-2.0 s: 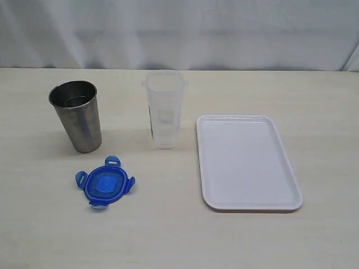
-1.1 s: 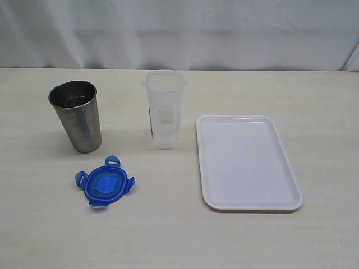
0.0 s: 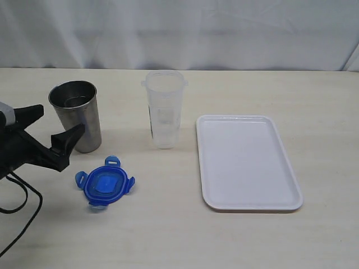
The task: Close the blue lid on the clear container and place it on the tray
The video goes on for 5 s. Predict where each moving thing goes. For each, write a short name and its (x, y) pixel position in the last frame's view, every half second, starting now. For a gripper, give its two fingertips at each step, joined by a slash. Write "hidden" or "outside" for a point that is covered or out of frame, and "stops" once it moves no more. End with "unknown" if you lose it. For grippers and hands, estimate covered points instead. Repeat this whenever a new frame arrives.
robot's left gripper: (43, 110)/(82, 128) (55, 116)/(90, 132) (61, 115)/(94, 128) (63, 104)/(97, 117) (66, 105)/(98, 119) (68, 107)/(100, 120) (68, 107)/(100, 120) (68, 107)/(100, 120) (71, 107)/(103, 121) (72, 102)/(103, 116) (72, 99)/(103, 114)

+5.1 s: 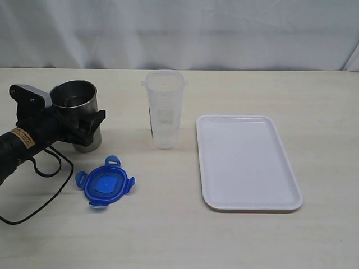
stainless steel cup: (77, 115) (77, 115) (77, 115) (77, 115) (76, 115) (77, 111) (78, 81) (93, 44) (117, 36) (119, 37) (126, 44)
robot's left gripper: (72, 99)/(103, 113) (72, 99)/(103, 113) (72, 99)/(103, 113) (74, 100)/(102, 112) (74, 100)/(102, 111) (76, 99)/(104, 112) (70, 72)/(100, 87) (109, 23)/(138, 42) (114, 15)/(141, 41) (119, 18)/(144, 46) (128, 26)/(150, 58)

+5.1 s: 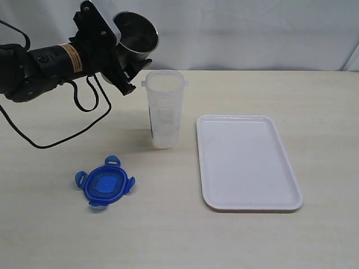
stainless steel cup: (128, 45) (129, 46) (129, 46) (129, 47) (129, 47) (129, 47) (129, 48) (126, 48) (94, 45) (69, 51) (65, 57)
robot's left gripper: (129, 27)/(150, 60) (130, 26)/(148, 61) (131, 24)/(147, 62) (132, 24)/(146, 62) (133, 24)/(145, 63) (133, 24)/(145, 63) (133, 24)/(144, 63) (128, 28)/(148, 61) (91, 30)/(121, 48) (62, 43)/(91, 50) (56, 40)/(83, 46)

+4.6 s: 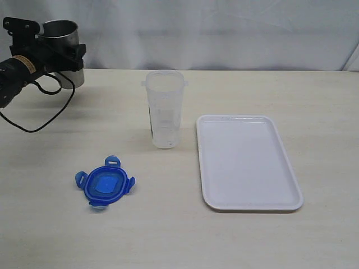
stainless steel cup: (65, 53) (65, 58) (69, 64) (72, 68) stops
robot's left gripper: (57, 40)/(86, 46) (57, 44)/(84, 50) (65, 53)/(91, 59) (68, 56)/(93, 62) (67, 57)/(93, 63) (66, 57)/(91, 62) (68, 59)/(94, 66) (66, 61)/(95, 69) (65, 65)/(94, 72) (63, 76)/(93, 84) (56, 73)/(87, 81)

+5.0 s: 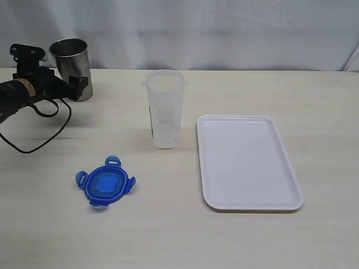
robot's left gripper: (56, 73)/(87, 81) (54, 93)/(85, 100) (39, 86)/(72, 94) (15, 63)/(54, 68) (24, 24)/(29, 24) outside outside (27, 158)/(44, 160) (65, 181)/(85, 185) (75, 173)/(95, 176) (76, 177)/(96, 179)

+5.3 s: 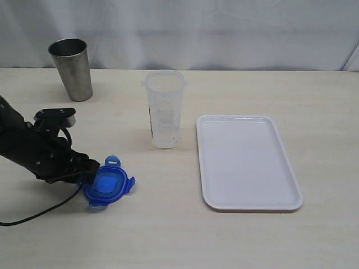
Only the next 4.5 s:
blue lid with four tabs: (105, 183) (105, 183) (105, 183) (101, 185) (100, 180) (83, 131) (75, 53) (87, 6) (124, 11) (162, 17)
robot's left gripper: (74, 176)/(94, 179) (72, 177)/(92, 180) (77, 176)/(87, 178) (81, 178)/(83, 178) (79, 173)/(81, 173) (67, 121)/(69, 121) (56, 55)/(58, 56) outside outside outside

